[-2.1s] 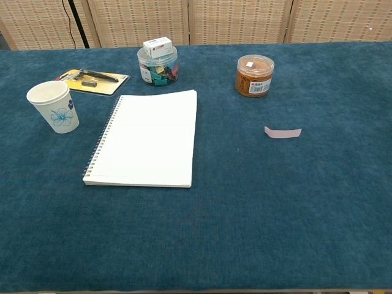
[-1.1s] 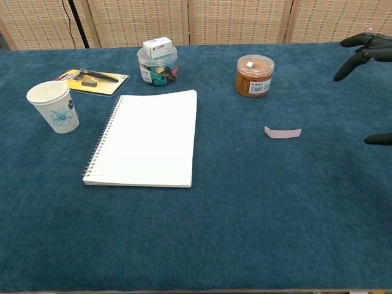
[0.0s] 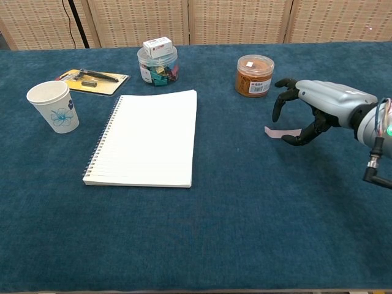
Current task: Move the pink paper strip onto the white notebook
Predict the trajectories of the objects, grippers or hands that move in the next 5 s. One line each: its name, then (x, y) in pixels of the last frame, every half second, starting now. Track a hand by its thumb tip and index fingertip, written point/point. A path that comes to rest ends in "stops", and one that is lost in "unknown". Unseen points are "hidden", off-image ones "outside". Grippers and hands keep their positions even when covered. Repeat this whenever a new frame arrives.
pink paper strip: (282, 133) (282, 133) (282, 133) (282, 133) (282, 132) (278, 129) (256, 122) (194, 119) (166, 128) (156, 138) (154, 139)
right robot hand: (282, 137)/(274, 121) (287, 135)/(280, 121) (286, 137)/(281, 125) (288, 133)/(285, 127) (290, 133)/(289, 129) (284, 131)/(284, 127) (263, 123)/(263, 119) (202, 119)/(202, 115) (174, 126)/(174, 123) (164, 130)/(159, 124) (159, 120)/(146, 107)

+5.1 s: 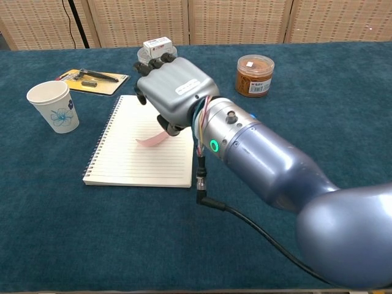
right robot hand: (159, 118)/(143, 104) (236, 88)/(200, 5) (300, 74)/(276, 0) outside outside outside outside outside outside outside outside
left robot hand: outside outside outside (19, 139)/(61, 63) (66, 166)/(109, 100) (102, 160)/(127, 111) (120, 161)/(136, 121) (132, 177)/(144, 134) (135, 188)/(148, 143) (134, 193)/(149, 147) (128, 197)/(142, 153)

